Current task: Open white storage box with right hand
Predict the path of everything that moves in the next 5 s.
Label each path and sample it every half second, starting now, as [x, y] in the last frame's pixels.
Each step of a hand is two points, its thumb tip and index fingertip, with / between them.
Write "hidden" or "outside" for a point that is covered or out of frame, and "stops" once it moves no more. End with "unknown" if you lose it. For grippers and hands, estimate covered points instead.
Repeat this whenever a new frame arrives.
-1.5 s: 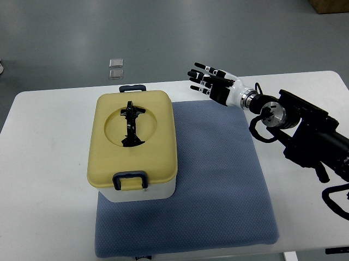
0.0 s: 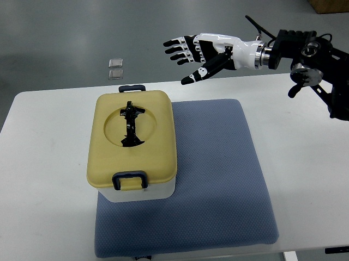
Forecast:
yellow box lid with black handle: [133, 139] [133, 139] [133, 139] [133, 139] [133, 139] [133, 139] [132, 138] [122, 138] [105, 128] [130, 73] [190, 56]
white and black robot hand: [182, 82]/[164, 44] [166, 99]/[135, 68] [150, 116]/[106, 93] [139, 129]/[86, 113] [146, 131]/[97, 118] [142, 132]/[103, 125] [136, 130]/[113, 131] [127, 123]/[111, 128] [116, 100]/[97, 103] [150, 46]/[130, 46] [205, 30]/[187, 31]

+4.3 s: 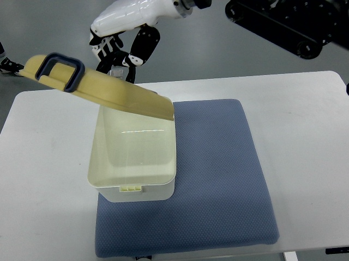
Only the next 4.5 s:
yellow box lid with black handle: [100, 89] [176, 51] [210, 65] [219, 91] [227, 118] [226, 123] [224, 128] [222, 134] stops
white and black robot hand: [125, 63]/[104, 63] [188, 21]/[169, 21] [231, 44]/[213, 45] [238, 72]/[221, 71] [245, 100]/[229, 98] [235, 96]/[218, 83] [224, 92]/[207, 67] [213, 88]/[196, 51] [230, 57]/[214, 41] [229, 67]/[214, 50]

